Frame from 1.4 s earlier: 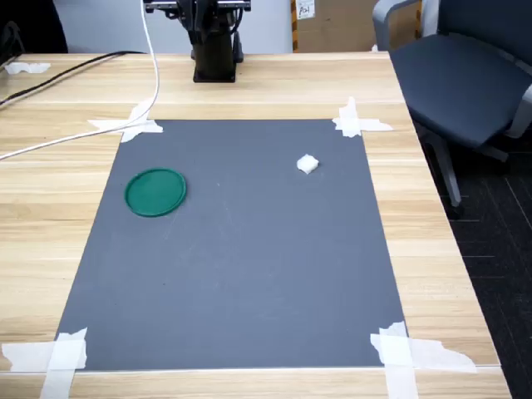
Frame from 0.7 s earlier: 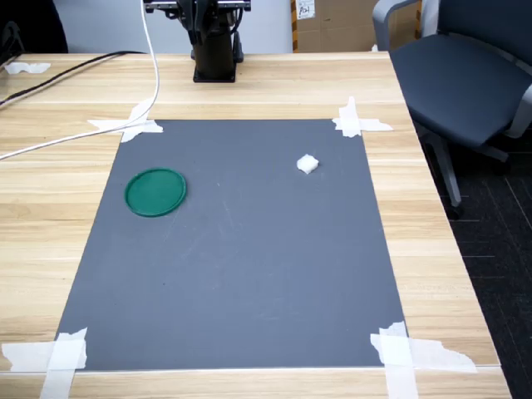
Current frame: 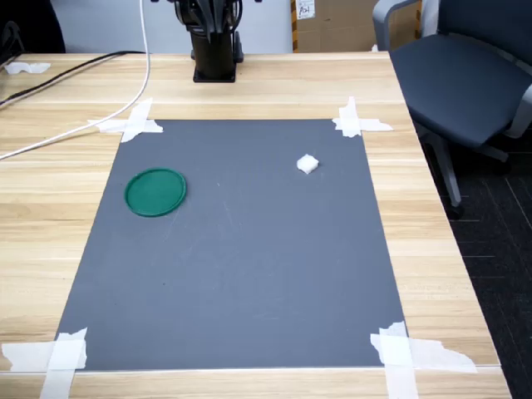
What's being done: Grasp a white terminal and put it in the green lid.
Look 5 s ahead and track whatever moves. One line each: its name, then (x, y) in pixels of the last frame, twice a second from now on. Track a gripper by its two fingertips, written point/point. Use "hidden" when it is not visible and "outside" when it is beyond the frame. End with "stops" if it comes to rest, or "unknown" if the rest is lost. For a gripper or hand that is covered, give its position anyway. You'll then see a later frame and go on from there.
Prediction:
gripper: (220, 41)/(220, 41) (234, 59)/(234, 59) (252, 81)/(252, 81) (272, 82)/(272, 82) (274, 84)/(266, 92) (288, 93)/(269, 115) (306, 113)/(288, 136) (305, 130)/(294, 157) (307, 138)/(301, 167) (316, 148)/(308, 175) (316, 149)/(308, 176)

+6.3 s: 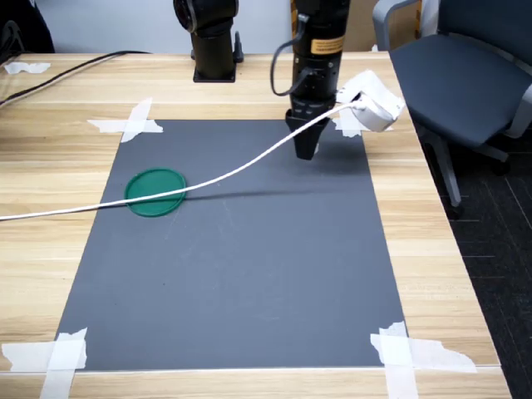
white terminal block: (309, 148) (231, 159) (152, 162) (144, 161) (150, 168) (154, 177) (157, 183) stops
gripper: (311, 143)/(304, 156) (242, 156)/(229, 171) (158, 159)/(138, 172) (156, 153)/(136, 167) (157, 167)/(137, 181) (166, 168)/(140, 188) (162, 175)/(129, 196) (111, 162)/(107, 163) outside outside (189, 38)/(189, 38)

